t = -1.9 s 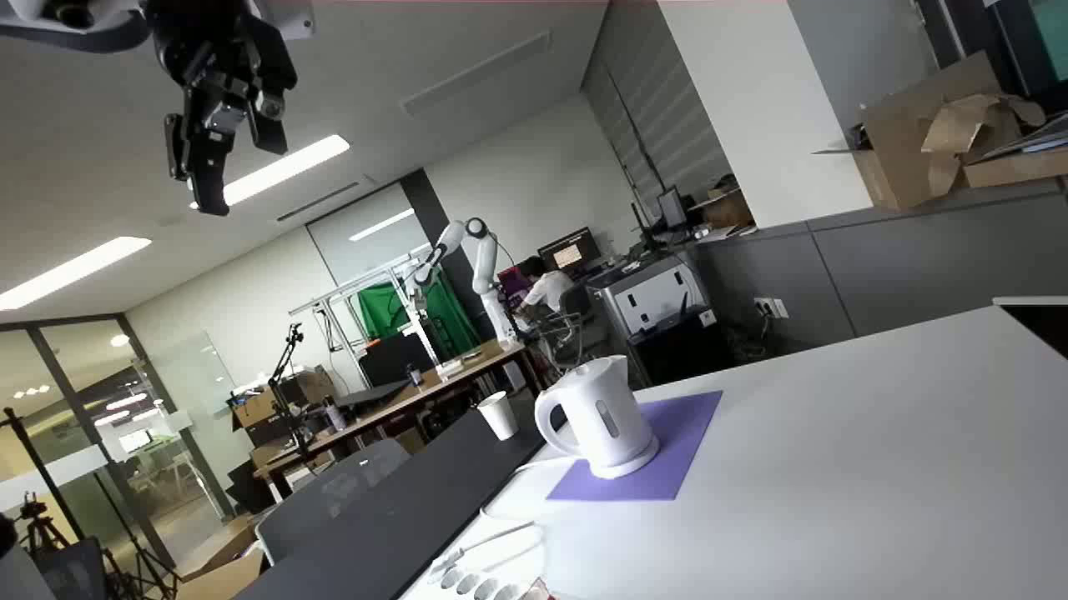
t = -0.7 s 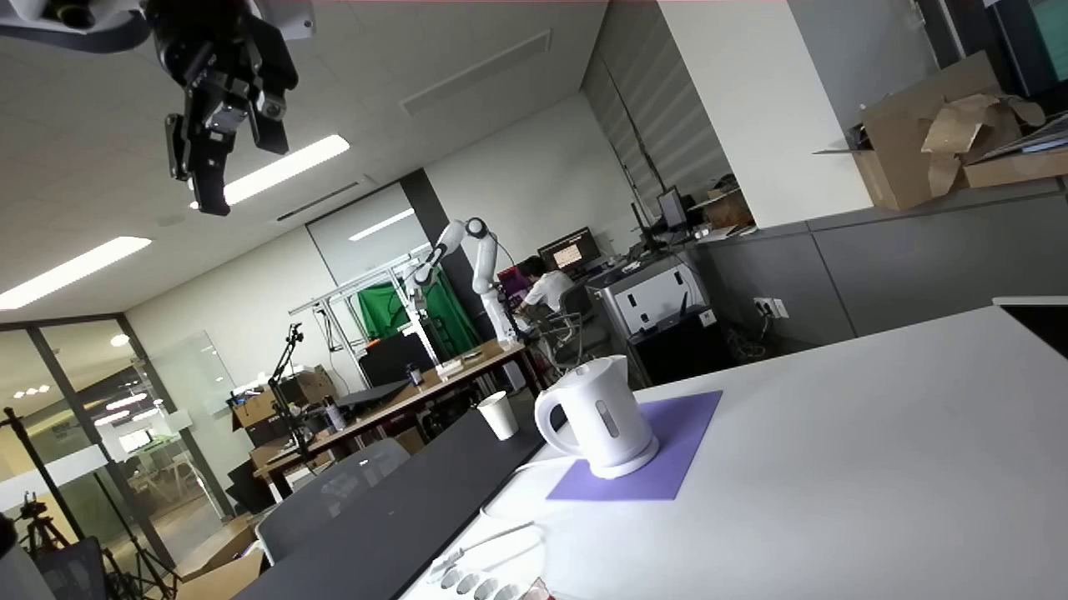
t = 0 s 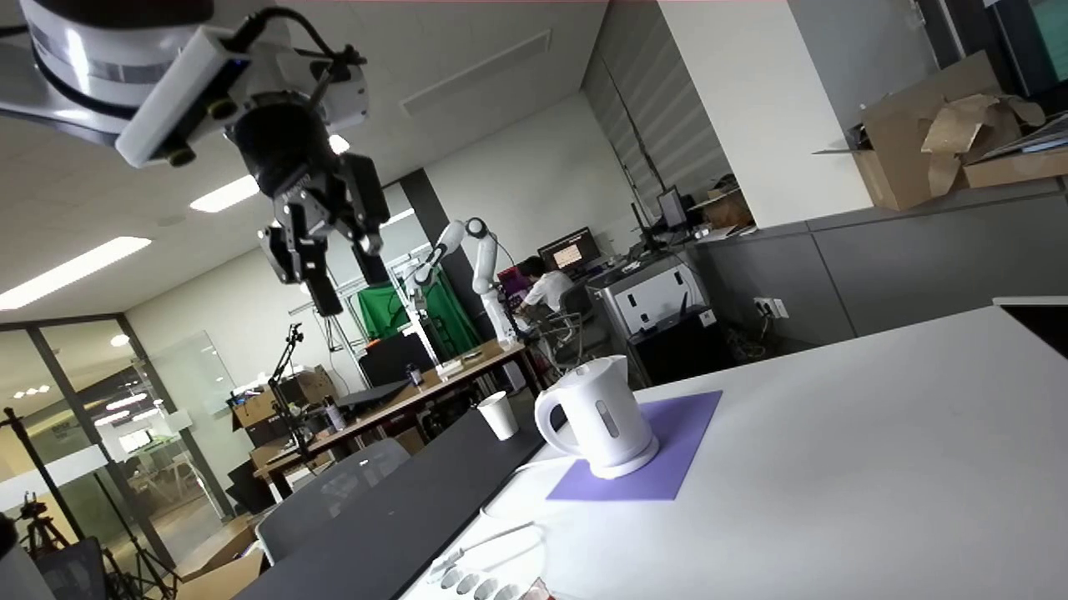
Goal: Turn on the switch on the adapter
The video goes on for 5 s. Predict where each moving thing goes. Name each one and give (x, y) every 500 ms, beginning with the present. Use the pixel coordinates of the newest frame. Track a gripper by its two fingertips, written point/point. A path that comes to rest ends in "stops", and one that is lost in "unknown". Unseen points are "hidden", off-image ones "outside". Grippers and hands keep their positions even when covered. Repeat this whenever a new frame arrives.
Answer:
gripper: (382, 280)/(337, 311) (421, 352)/(409, 358) (469, 368)/(468, 369) (482, 435)/(481, 435) (483, 431)/(482, 431) (484, 431)/(483, 432) (503, 484)/(503, 484) (506, 569)/(505, 569) outside outside outside

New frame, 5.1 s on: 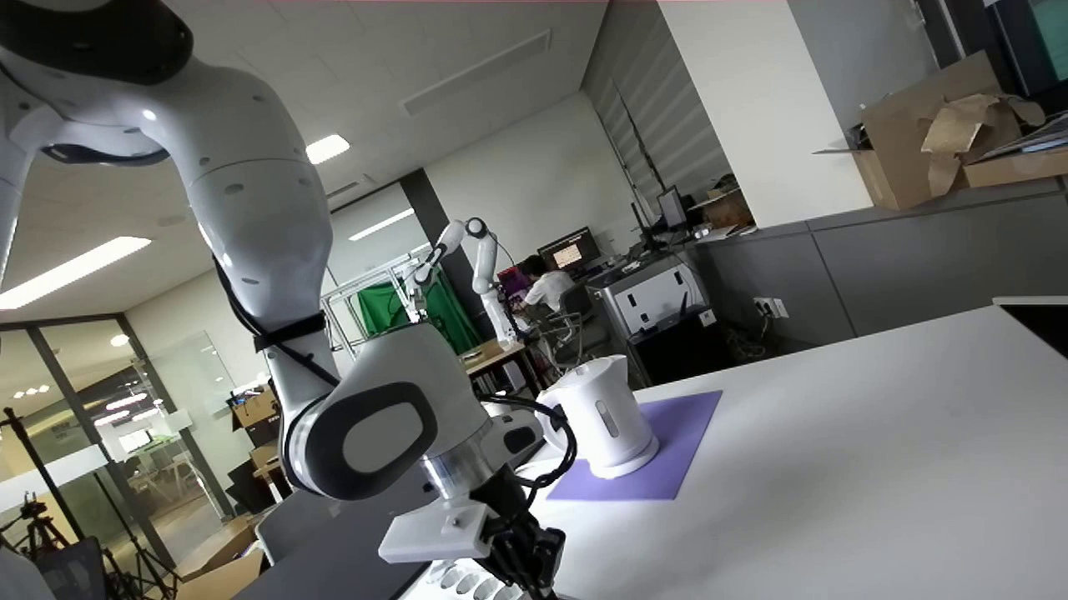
gripper: outside outside outside outside outside outside outside (540, 596)/(539, 596) (564, 519)/(564, 519) (547, 504)/(547, 504) (544, 524)/(521, 528)

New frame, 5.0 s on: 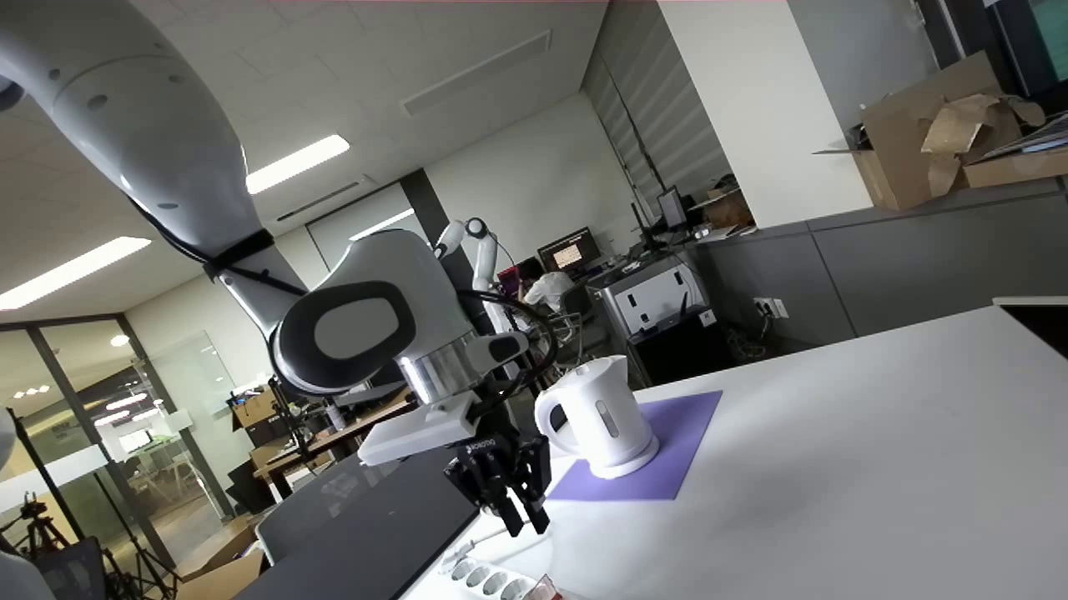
gripper: (544, 524)/(521, 528) (562, 527)/(509, 538) (562, 527)/(508, 539) (567, 514)/(506, 529) (563, 395)/(515, 420) (548, 332)/(516, 356) (529, 354)/(518, 363) (530, 359)/(526, 362) (529, 364)/(528, 365) (537, 381)/(537, 381) (539, 386)/(539, 386)

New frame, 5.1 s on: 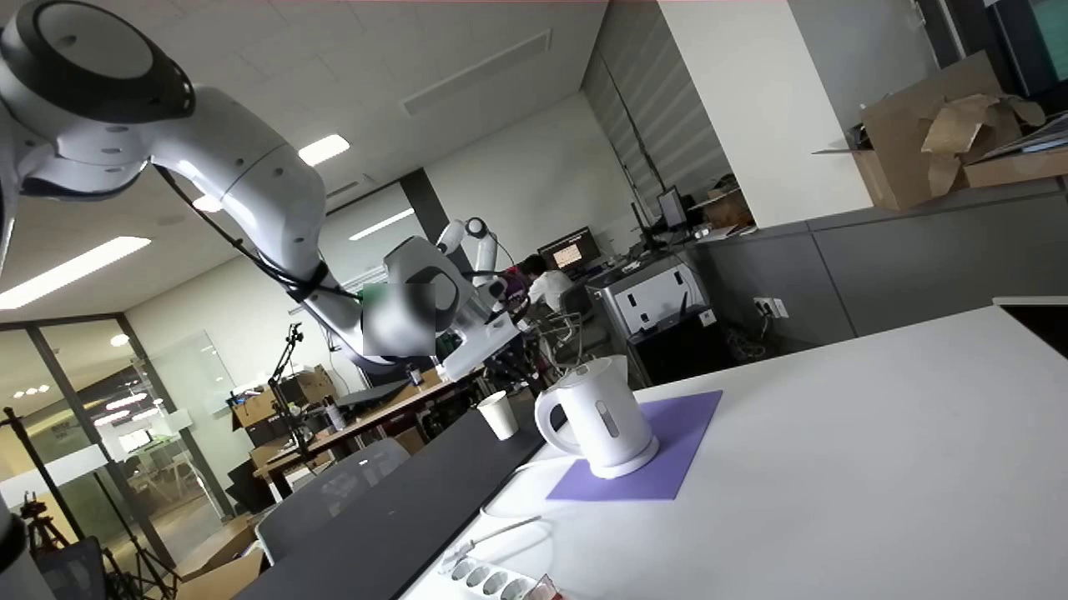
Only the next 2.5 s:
gripper: (540, 387)/(539, 387) (545, 387)/(545, 387) (544, 378)/(543, 379) (528, 347)/(525, 350) (535, 337)/(514, 354) (539, 330)/(505, 357)

